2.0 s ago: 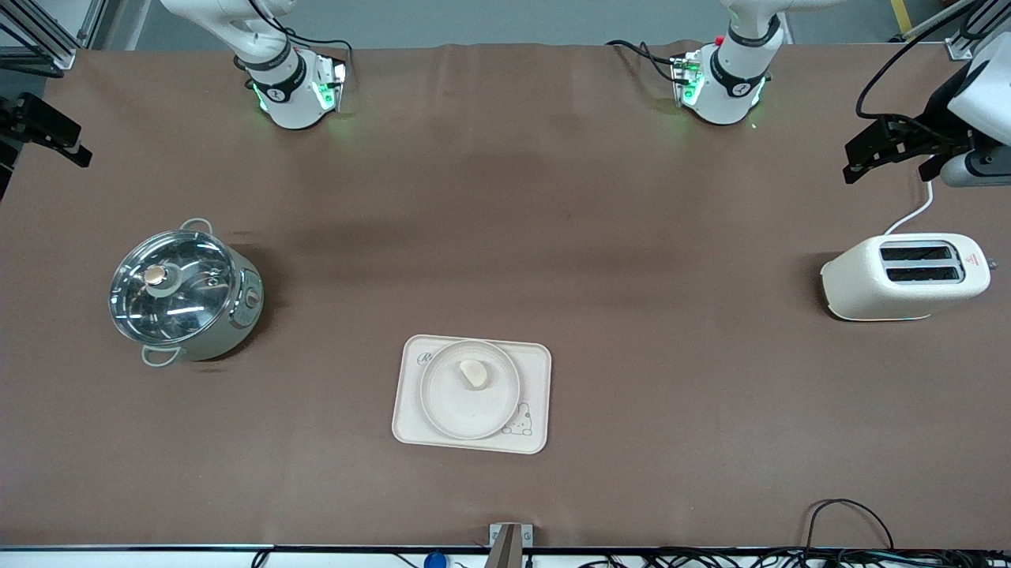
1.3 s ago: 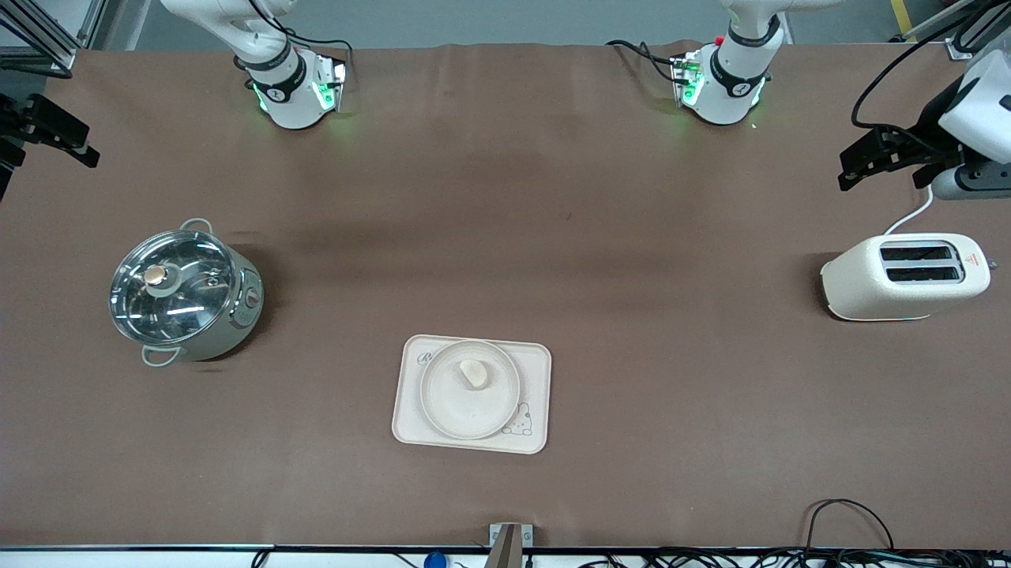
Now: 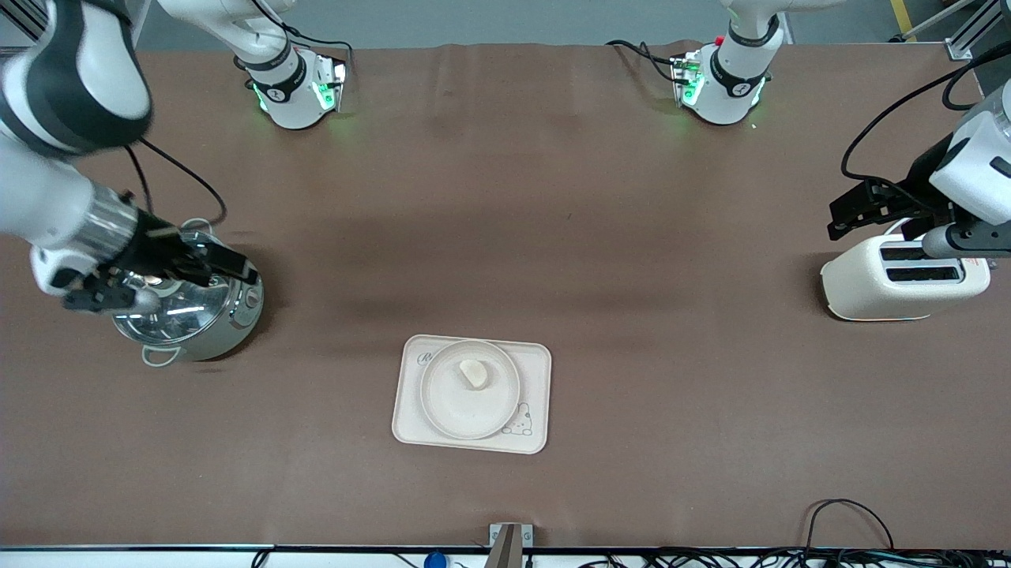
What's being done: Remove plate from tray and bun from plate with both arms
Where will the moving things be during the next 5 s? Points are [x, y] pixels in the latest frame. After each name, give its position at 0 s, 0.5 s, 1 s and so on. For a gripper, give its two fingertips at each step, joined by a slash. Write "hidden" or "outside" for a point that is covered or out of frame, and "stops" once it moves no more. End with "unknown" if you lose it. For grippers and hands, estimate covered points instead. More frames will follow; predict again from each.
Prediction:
round cream plate: [471, 390] [471, 390] [471, 390] [471, 390] [468, 390] [485, 390] [498, 330] [488, 275] stops
small white bun: [474, 374] [474, 374] [474, 374] [474, 374] [471, 374] [489, 375] [501, 316] [490, 260] stops
robot's left gripper: [833, 235]/[901, 235] [839, 235]/[907, 235] [837, 235]/[906, 235] [838, 235]/[908, 235] [841, 236]/[911, 235] [839, 236]/[910, 235] [839, 236]/[909, 235] [838, 236]/[908, 235] [836, 236]/[907, 236] [797, 252]/[864, 255] [666, 313]/[722, 320]
robot's right gripper: [212, 282]/[255, 280] [336, 343]/[371, 347] [380, 379]/[410, 384] [412, 385]/[431, 388] [422, 391]/[426, 392] [435, 393]/[437, 393] [469, 340]/[471, 340] [445, 283]/[447, 282] [435, 284]/[451, 280] [392, 300]/[423, 293] [280, 312]/[318, 303]

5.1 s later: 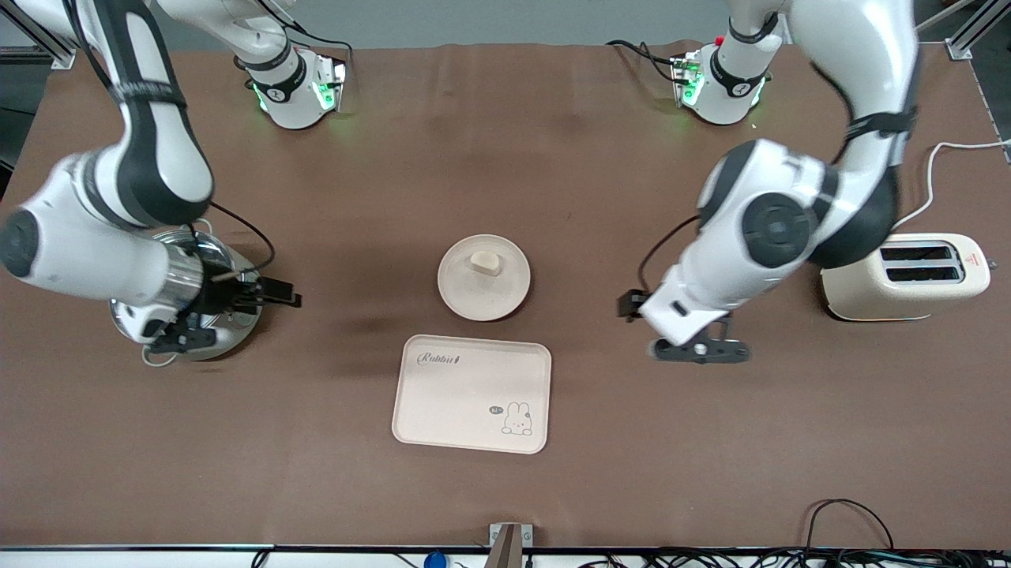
small white bun: [485, 260] [485, 260] hidden hidden hidden hidden hidden hidden hidden hidden [714, 336]
robot's left gripper: [632, 317]/[686, 320] [525, 295]/[570, 280] [477, 276]/[511, 251] [475, 278]/[498, 253] [482, 278]/[500, 255] [486, 274]/[494, 263] [496, 288]/[503, 280] [609, 321]/[619, 311] [693, 336]/[703, 328] [710, 347]/[723, 338] [711, 369]/[745, 343]
robot's right gripper: [258, 309]/[299, 302] [134, 254]/[192, 247] [3, 171]/[78, 172] outside/[70, 167] [14, 160]/[89, 160] [8, 156]/[84, 157] outside/[60, 157] stops

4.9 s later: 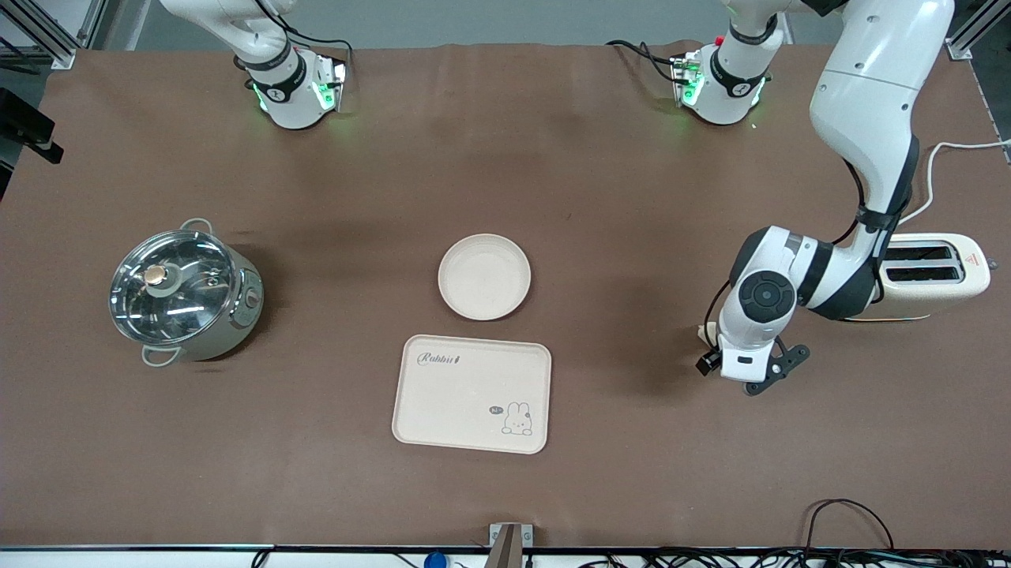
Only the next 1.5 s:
robot's left gripper: [712, 366]/[744, 341] [739, 367]/[785, 341] [818, 312]/[882, 295] [871, 223]/[945, 219]

